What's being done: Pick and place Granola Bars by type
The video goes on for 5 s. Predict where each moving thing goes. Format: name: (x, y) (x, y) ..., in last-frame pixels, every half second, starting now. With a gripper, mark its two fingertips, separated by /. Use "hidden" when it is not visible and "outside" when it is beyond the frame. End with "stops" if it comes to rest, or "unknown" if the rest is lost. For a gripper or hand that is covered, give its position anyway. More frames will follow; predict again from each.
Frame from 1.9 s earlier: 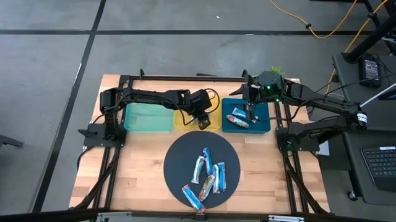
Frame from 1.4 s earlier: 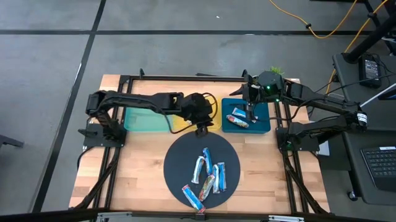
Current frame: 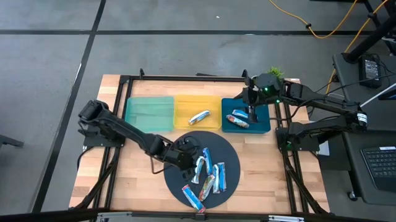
white and orange granola bar: (198, 170) (198, 170) (199, 171) (202, 166) (206, 159) (207, 148) (209, 134) (210, 124) stops
robot's left gripper: (194, 161)/(196, 166) (198, 165)/(204, 172) (198, 168)/(202, 173) (199, 171)/(200, 172) (209, 166)/(209, 166) (208, 147)/(208, 147) (211, 129)/(211, 129) (210, 120)/(210, 120) (211, 118)/(211, 118) (211, 117)/(212, 117) (212, 119)/(212, 121)
robot's right gripper: (233, 109)/(233, 100) (235, 110)/(234, 101) (235, 110)/(233, 101) (235, 110)/(233, 101) (235, 111)/(233, 102) (234, 115)/(232, 106) (227, 118)/(224, 109) (221, 119)/(216, 106) (216, 118)/(209, 105) (213, 117)/(209, 109) (212, 114)/(211, 112)

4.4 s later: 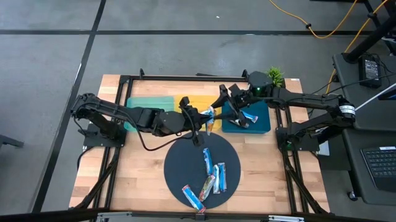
white and orange granola bar: (210, 121) (211, 121) (213, 122) (210, 113) (204, 104) hidden hidden hidden hidden (205, 105) (206, 105)
robot's left gripper: (211, 117)/(211, 117) (212, 118)/(212, 119) (199, 125)/(201, 131) (200, 132)/(202, 137) (200, 134)/(201, 140) (192, 135)/(193, 141) (193, 127)/(195, 132) (194, 122)/(196, 127) (194, 123)/(196, 128) (194, 123)/(196, 128) (189, 139)/(190, 144)
robot's right gripper: (214, 118)/(209, 109) (212, 115)/(211, 112) (212, 114)/(211, 113) (209, 106)/(208, 105) (198, 96)/(198, 95) (200, 101)/(200, 100) (204, 100)/(204, 99) (205, 103)/(204, 102) (203, 106)/(203, 105) (203, 106)/(202, 101) (204, 98)/(204, 93)

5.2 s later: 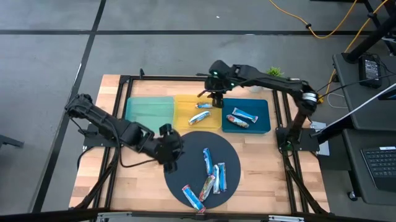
blue and red granola bar: (194, 199) (194, 199) (194, 199) (194, 199) (194, 199) (194, 200) (196, 200) (202, 192) (199, 164) (184, 180) (190, 158)
robot's left gripper: (183, 147)/(184, 152) (174, 168)/(173, 173) (178, 188)/(175, 194) (187, 187)/(182, 196) (193, 187)/(188, 196) (190, 191)/(188, 197) (184, 200)/(184, 201) (195, 190)/(195, 190) (193, 164)/(193, 164) (185, 173)/(185, 173) (187, 158)/(187, 158)
robot's right gripper: (208, 98)/(208, 93) (220, 112)/(220, 106) (227, 122)/(227, 116) (232, 132)/(231, 126) (233, 133)/(232, 127) (233, 133)/(233, 127) (233, 133)/(232, 127) (232, 132)/(231, 126) (226, 131)/(225, 124) (225, 135)/(224, 128) (227, 137)/(224, 129)

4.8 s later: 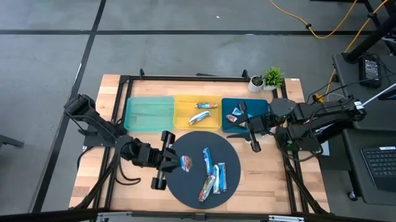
blue and red granola bar: (186, 163) (198, 148) (203, 144) (206, 142) (205, 141) (205, 140) (219, 128) (242, 118) (255, 117) (256, 121) (253, 122)
robot's left gripper: (186, 162)/(186, 162) (195, 151)/(195, 151) (201, 146)/(201, 146) (203, 145)/(203, 145) (203, 146)/(203, 146) (204, 144)/(204, 144) (198, 148)/(197, 151) (198, 149)/(198, 152) (200, 147)/(200, 150) stops
robot's right gripper: (227, 137)/(224, 130) (226, 139)/(222, 126) (216, 145)/(209, 128) (211, 147)/(202, 129) (207, 142)/(203, 135) (206, 139)/(205, 138) (220, 124)/(220, 123) (239, 114)/(239, 113) (252, 111)/(252, 111) (248, 116)/(248, 116) (247, 118)/(247, 117)

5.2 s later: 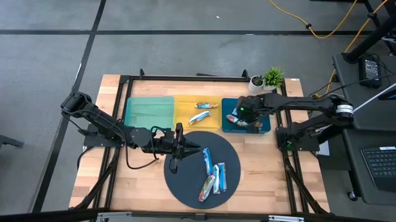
robot's left gripper: (201, 147)/(200, 150) (201, 147)/(200, 150) (200, 147)/(200, 150) (201, 150)/(200, 153) (197, 151)/(198, 153) (206, 158)/(207, 160) (208, 164)/(208, 167) (205, 154)/(201, 159) (209, 152)/(201, 157) (211, 154)/(204, 159) (210, 155)/(205, 159)
robot's right gripper: (246, 119)/(246, 118) (245, 118)/(245, 117) (245, 119)/(246, 113) (244, 119)/(245, 114) (241, 119)/(241, 113) (245, 129)/(244, 123) (246, 131)/(245, 125) (245, 128)/(245, 123) stops

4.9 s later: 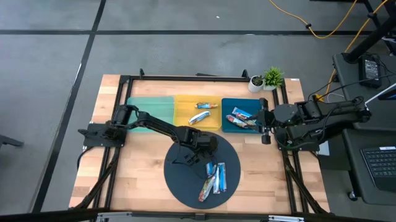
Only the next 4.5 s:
blue granola bar: (209, 163) (208, 162) (215, 155) (224, 146) (211, 142) (203, 127) (172, 109) (155, 110) (151, 117) (148, 118)
robot's left gripper: (210, 154)/(205, 159) (208, 156)/(207, 157) (211, 150)/(211, 150) (218, 138)/(218, 138) (211, 133)/(211, 133) (199, 121)/(199, 121) (161, 98)/(161, 98) (147, 109)/(147, 109) (146, 118)/(146, 118) (146, 119)/(146, 120)

